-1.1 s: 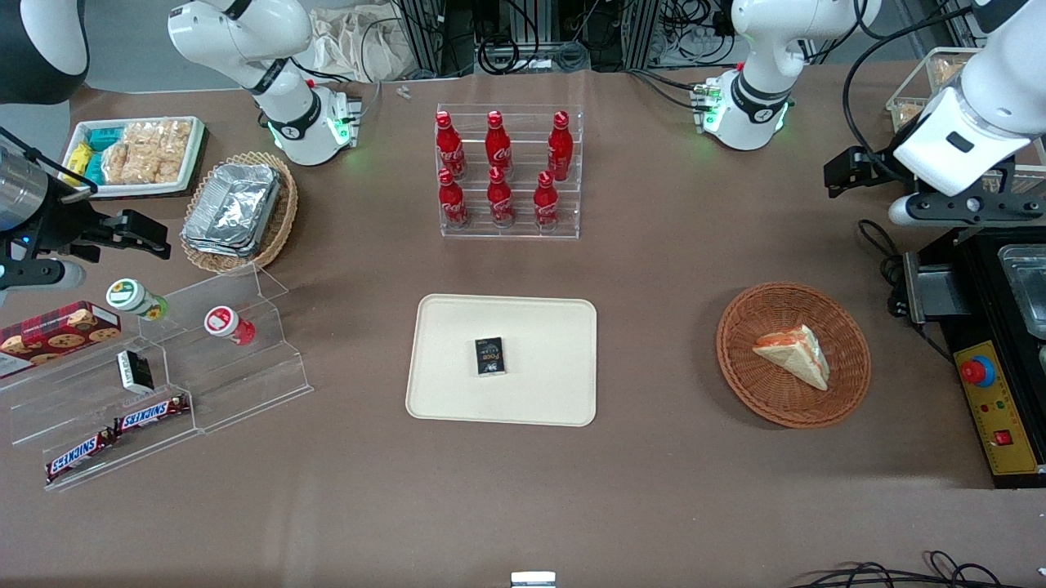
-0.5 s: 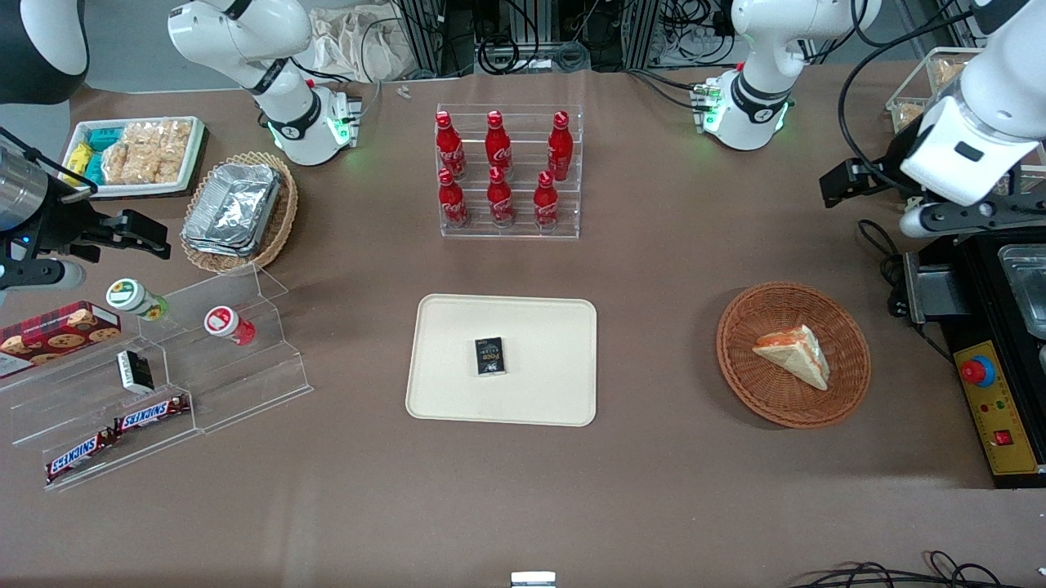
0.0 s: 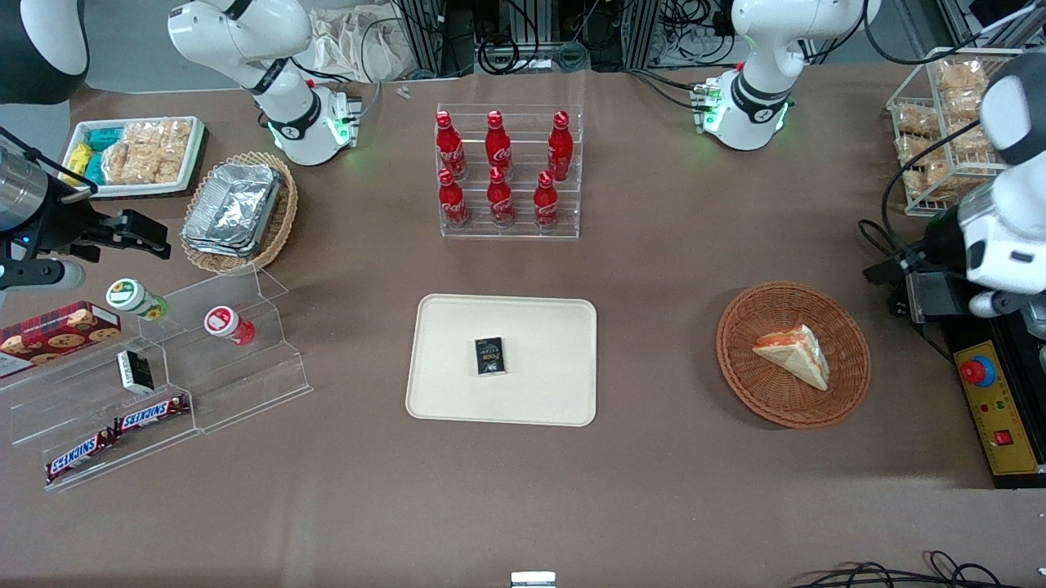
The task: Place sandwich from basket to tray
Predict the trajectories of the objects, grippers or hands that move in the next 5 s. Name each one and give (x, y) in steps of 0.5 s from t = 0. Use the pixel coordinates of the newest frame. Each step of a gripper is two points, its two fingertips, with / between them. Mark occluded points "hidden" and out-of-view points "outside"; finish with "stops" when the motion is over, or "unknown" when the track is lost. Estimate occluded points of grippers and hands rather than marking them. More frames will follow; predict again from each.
triangular sandwich: (794, 354) (794, 354) (794, 354) (798, 356) (744, 349) (634, 332) (575, 335) (571, 347) stops
gripper: (874, 283)/(920, 256) (826, 347)/(844, 308) (809, 366)/(822, 326) (798, 368)/(805, 347) (799, 332)/(806, 322) (628, 297)/(638, 294) (571, 328)/(578, 328) (558, 342)/(585, 342) (598, 351)/(648, 343) (692, 304)/(752, 296) (834, 249)/(899, 238)

